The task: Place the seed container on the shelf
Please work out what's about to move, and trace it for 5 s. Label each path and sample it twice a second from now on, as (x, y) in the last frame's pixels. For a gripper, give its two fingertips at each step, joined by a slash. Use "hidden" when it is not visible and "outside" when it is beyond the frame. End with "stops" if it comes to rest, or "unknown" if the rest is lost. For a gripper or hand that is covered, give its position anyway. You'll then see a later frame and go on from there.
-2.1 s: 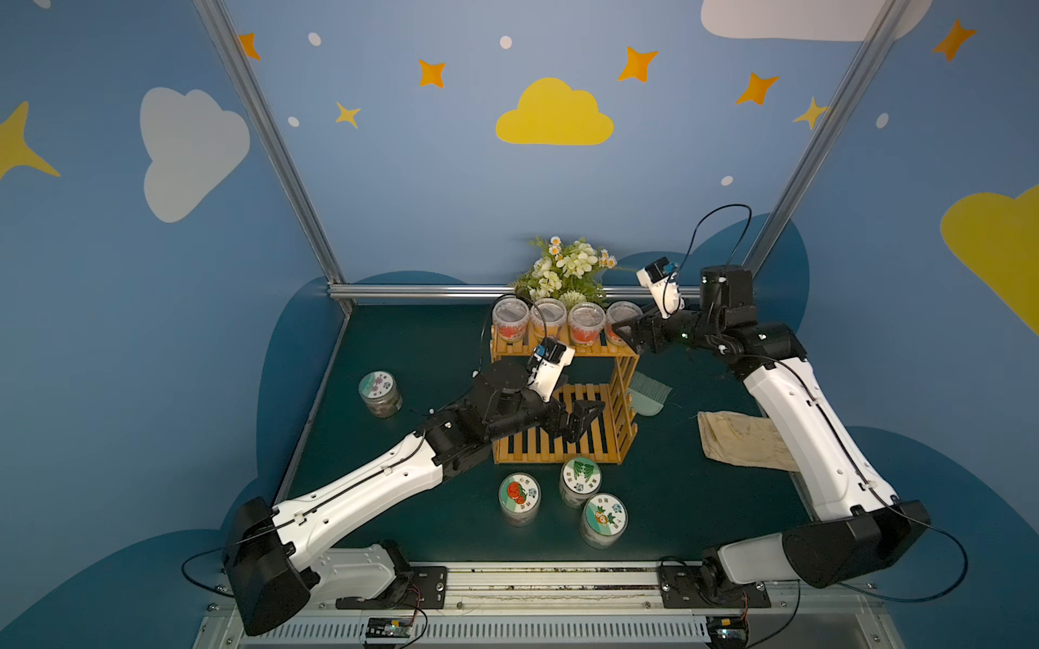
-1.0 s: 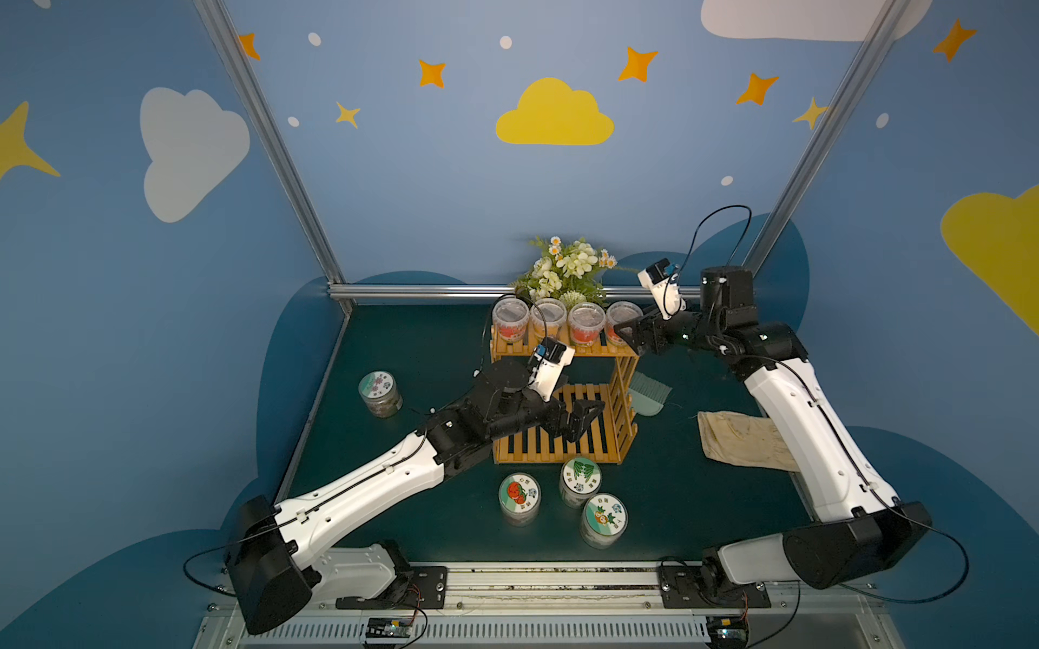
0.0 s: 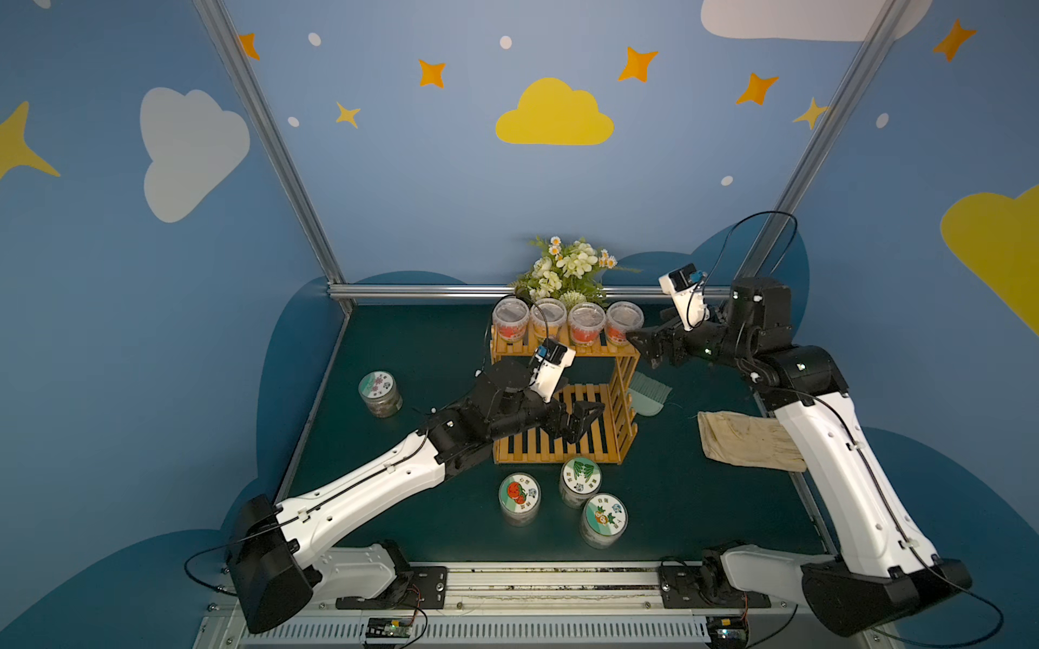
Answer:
seed jar with teal and orange lid: (604, 519) (604, 519) (604, 519) (604, 519) (604, 519) (604, 519) (602, 521) (602, 523) (602, 526) (612, 521) (633, 510)
left gripper: (584, 433)/(604, 406) (579, 446)/(598, 420) (565, 465)/(584, 440) (547, 480)/(566, 454) (538, 485)/(554, 457) (539, 485)/(557, 458) (540, 485)/(558, 458) (541, 485)/(558, 457) (541, 485)/(558, 456) (540, 488)/(559, 459) (540, 494)/(559, 466)
right gripper: (627, 342)/(630, 331) (635, 397)/(635, 382) (623, 458)/(622, 441) (600, 506)/(595, 487) (591, 534)/(584, 508) (591, 534)/(578, 508) (592, 534)/(581, 508) (593, 536)/(581, 510) (594, 540)/(581, 513) (604, 535)/(594, 509) (625, 519)/(619, 493)

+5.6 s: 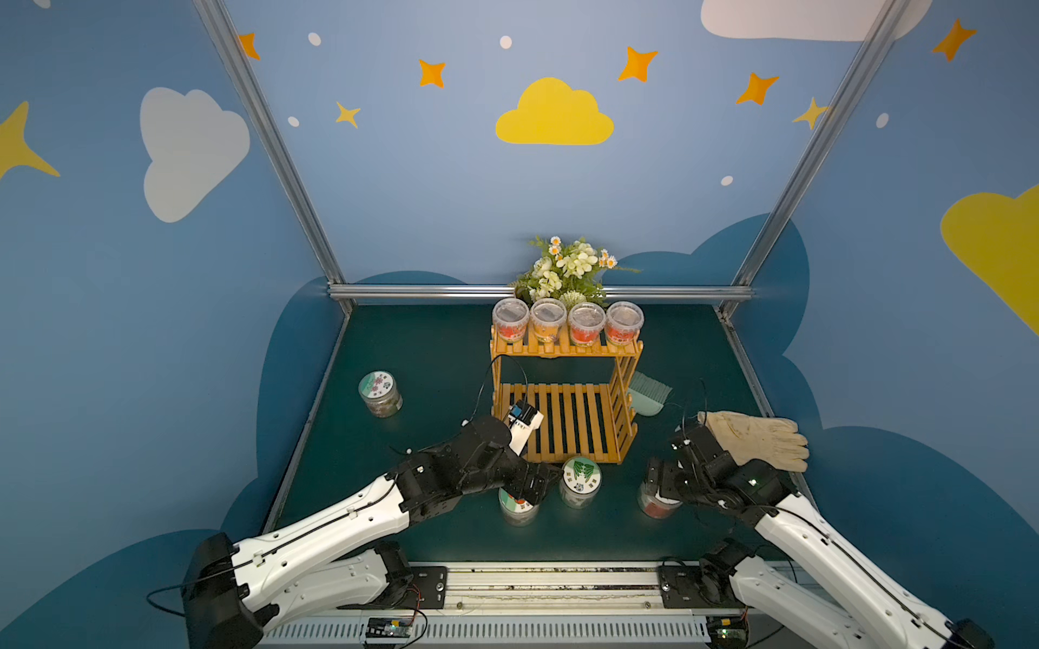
seed jar with green leaf lid: (580, 480) (580, 480) (580, 480) (580, 480) (582, 479) (585, 475) (582, 472) (577, 471) (574, 465) (580, 456) (580, 455)
left gripper: (539, 501)/(560, 474) (538, 501)/(559, 474) (531, 508)/(551, 479) (533, 509)/(552, 479) (541, 510)/(552, 481) (567, 511)/(549, 489) (569, 499)/(558, 476) (574, 498)/(563, 471) (578, 494)/(565, 464) (582, 488)/(571, 460) (566, 488)/(552, 468)
right gripper: (651, 498)/(649, 472) (610, 521)/(601, 498) (583, 514)/(574, 489) (576, 511)/(568, 485) (577, 508)/(572, 483) (581, 493)/(595, 471) (579, 491)/(590, 468) (574, 489)/(587, 466) (570, 472)/(586, 450) (565, 472)/(582, 451) (561, 469)/(579, 450)

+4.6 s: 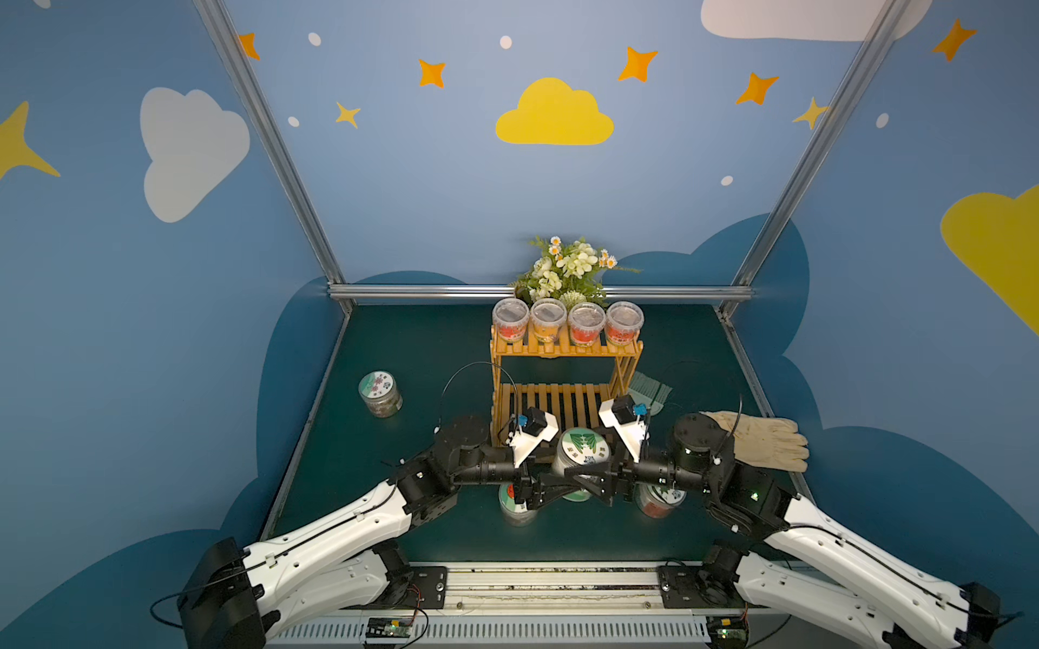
seed jar with green leaf lid: (581, 454) (579, 455) (567, 451) (552, 432) (541, 413) (532, 405) (527, 405) (527, 406) (525, 398) stops
left gripper: (583, 487)/(571, 459) (561, 489)/(546, 471) (533, 490)/(528, 476) (510, 491)/(517, 467) (498, 489)/(507, 459) stops
right gripper: (565, 472)/(581, 451) (560, 468)/(578, 450) (548, 463)/(569, 447) (535, 445)/(559, 432) (524, 424)/(551, 413) (515, 413)/(543, 403) (511, 413)/(539, 402) (512, 415)/(540, 404) (512, 407)/(538, 396) stops

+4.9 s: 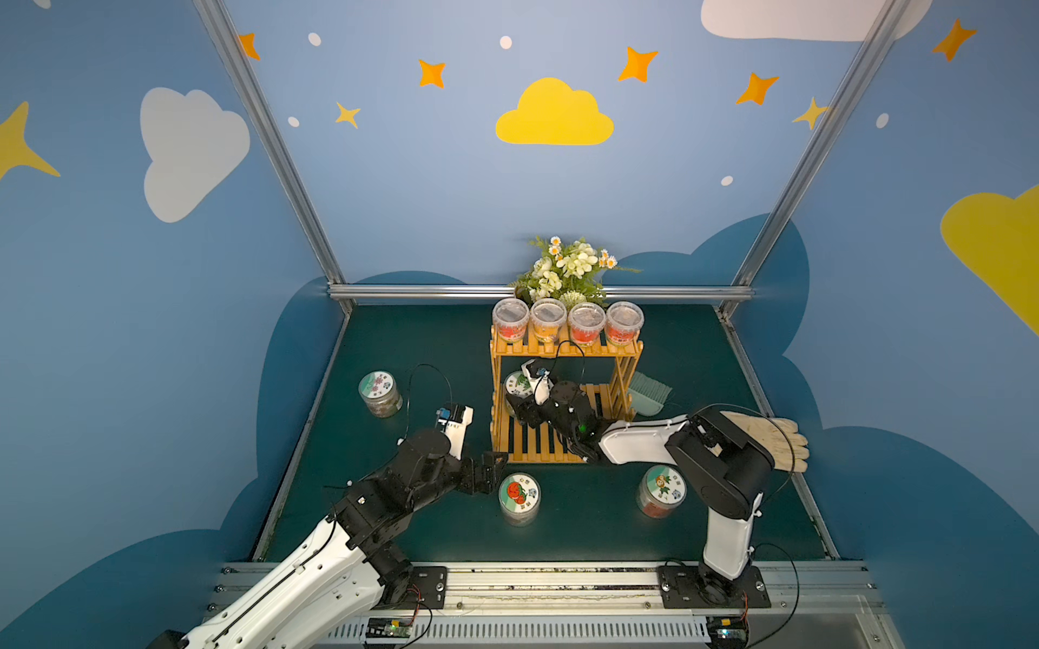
left gripper: (495, 487)/(505, 458) (495, 487)/(505, 458) (497, 488)/(508, 459) (510, 506)/(522, 482) (517, 517)/(530, 494) (522, 525)/(537, 501) (524, 530)/(539, 506) (519, 530)/(534, 504) (513, 529)/(530, 501) (513, 533)/(528, 504) (519, 518)/(526, 492)
right gripper: (508, 402)/(536, 391) (507, 402)/(536, 391) (515, 409)/(544, 398) (538, 457)/(558, 446) (549, 473)/(567, 464) (556, 478)/(575, 470) stops

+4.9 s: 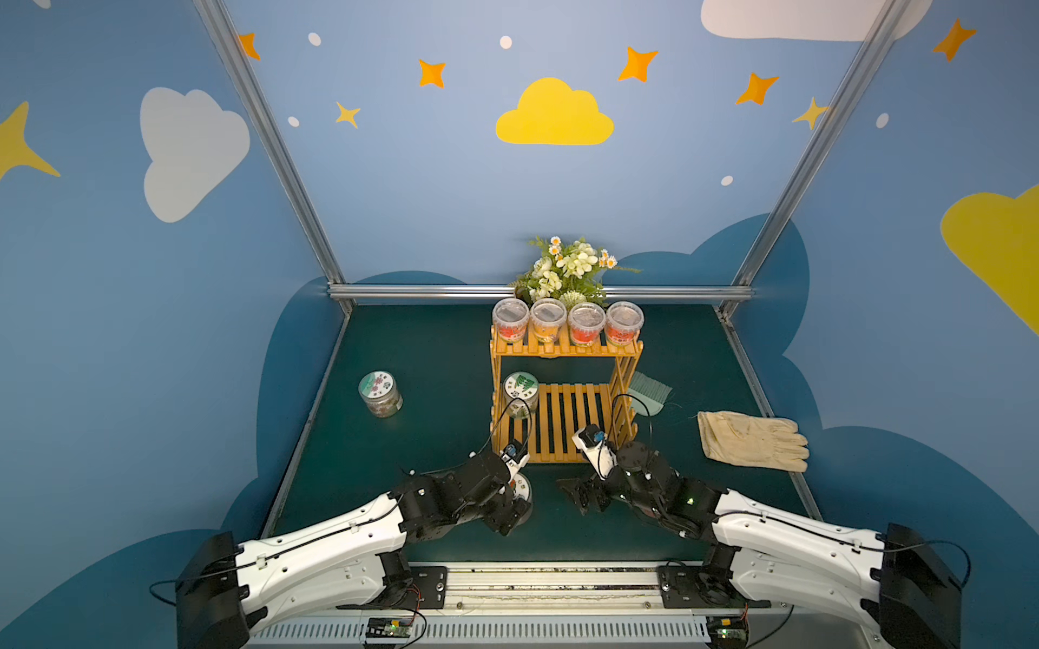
seed jar with red tomato lid: (513, 496) (530, 478) (539, 464) (538, 464) (538, 466) (539, 469) (554, 457) (564, 423) (573, 416) stops
left gripper: (511, 529)/(529, 501) (539, 488)/(522, 465) (549, 476)/(533, 450) (549, 479)/(535, 451) (548, 482)/(536, 453) (545, 485)/(537, 456) (510, 485)/(525, 460) stops
right gripper: (557, 482)/(578, 474) (554, 493)/(571, 479) (538, 495)/(550, 469) (532, 496)/(543, 470) (529, 497)/(541, 471) (529, 498)/(541, 471) (543, 475)/(563, 456) (550, 436)/(577, 422) (555, 426)/(584, 414) stops

